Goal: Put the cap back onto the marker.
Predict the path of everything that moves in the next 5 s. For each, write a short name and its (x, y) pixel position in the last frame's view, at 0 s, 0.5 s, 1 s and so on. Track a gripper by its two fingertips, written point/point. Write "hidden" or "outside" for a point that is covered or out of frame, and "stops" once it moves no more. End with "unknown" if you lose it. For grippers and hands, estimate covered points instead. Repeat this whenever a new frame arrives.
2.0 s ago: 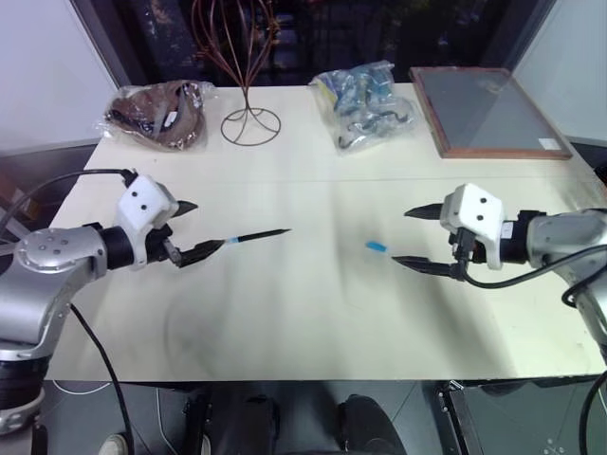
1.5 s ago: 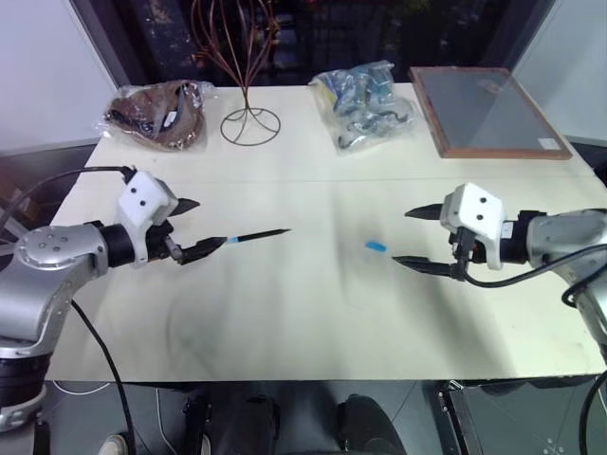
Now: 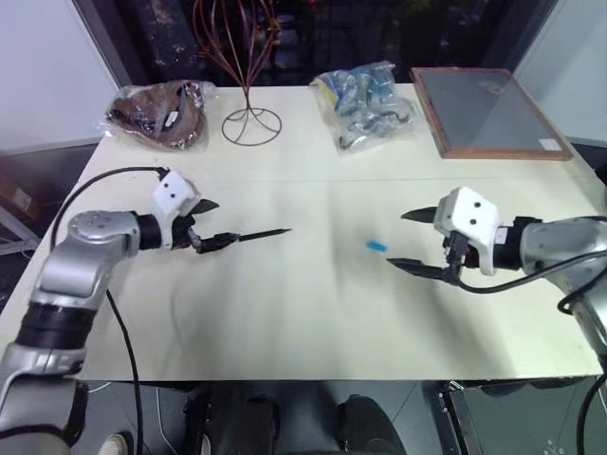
black marker: (258, 235) (258, 235) (258, 235) (262, 230) (266, 216) (258, 216) (255, 217) (256, 217) (255, 217) (261, 235) (274, 243)
blue marker cap: (377, 246) (377, 246) (377, 246) (377, 246) (377, 246) (377, 246) (377, 246) (377, 246) (377, 246) (377, 239) (363, 232)
left gripper: (219, 205)/(241, 236) (237, 217)/(249, 247) (248, 227)/(253, 248) (251, 231)/(252, 236) (253, 218)/(254, 224) (244, 221)/(246, 227) (242, 223)/(244, 229) (243, 223)/(245, 229) (242, 223)/(244, 229) (246, 238)/(248, 245) (259, 241)/(260, 248)
right gripper: (400, 216)/(386, 259) (393, 223)/(373, 265) (394, 227)/(372, 268) (393, 223)/(372, 263) (388, 215)/(369, 251) (386, 223)/(372, 255) (387, 227)/(372, 257) (388, 229)/(373, 259) (381, 244)/(377, 250) (380, 236)/(377, 244) (367, 228)/(365, 237)

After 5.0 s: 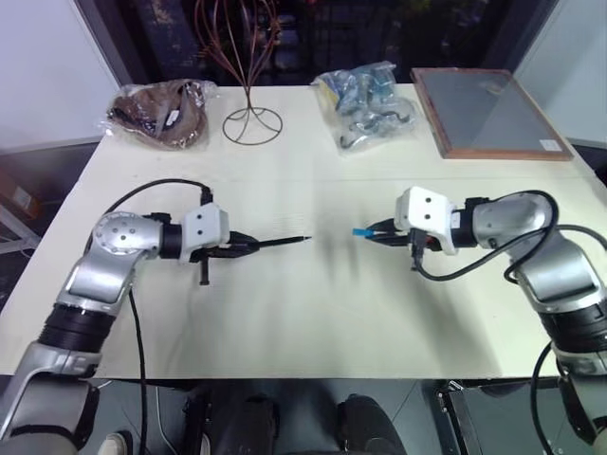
black marker: (274, 243) (282, 243) (290, 240) (294, 241) (292, 244) (293, 244) (294, 244) (293, 247) stops
blue marker cap: (363, 232) (353, 238) (342, 240) (339, 239) (345, 238) (343, 240) (338, 242) (333, 245) (330, 247) stops
left gripper: (259, 241)/(260, 248) (266, 241)/(267, 248) (274, 237)/(275, 245) (278, 238)/(278, 246) (276, 241)/(277, 248) (277, 241)/(278, 248) (279, 241)/(279, 248) (278, 244)/(278, 251) stops
right gripper: (367, 228)/(365, 237) (357, 234)/(355, 243) (346, 236)/(344, 245) (343, 234)/(341, 244) (349, 233)/(348, 243) (347, 236)/(346, 245) (342, 238)/(340, 247) (337, 240)/(336, 250) (334, 242)/(333, 252) stops

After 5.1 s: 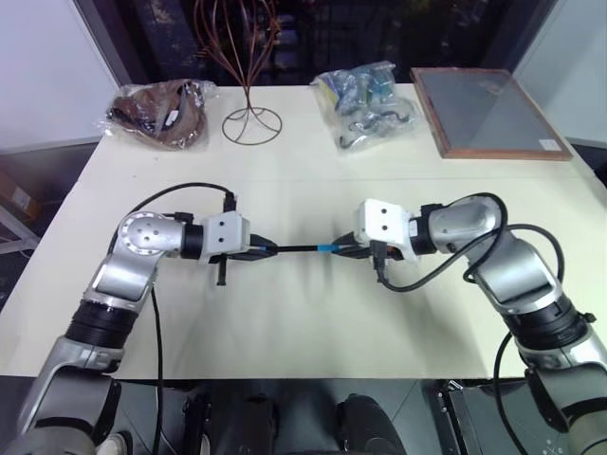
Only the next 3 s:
black marker: (291, 248) (278, 240) (262, 229) (242, 232) (225, 243) (225, 253) (226, 256)
blue marker cap: (328, 247) (310, 232) (287, 212) (260, 207) (240, 217) (238, 229) (239, 232)
left gripper: (278, 246)/(278, 253) (264, 242)/(266, 249) (248, 237)/(252, 243) (230, 243)/(236, 248) (215, 255)/(222, 259) (208, 260)/(227, 268) (199, 257)/(236, 271)
right gripper: (332, 244)/(331, 252) (340, 237)/(335, 258) (349, 229)/(340, 264) (354, 225)/(340, 268) stops

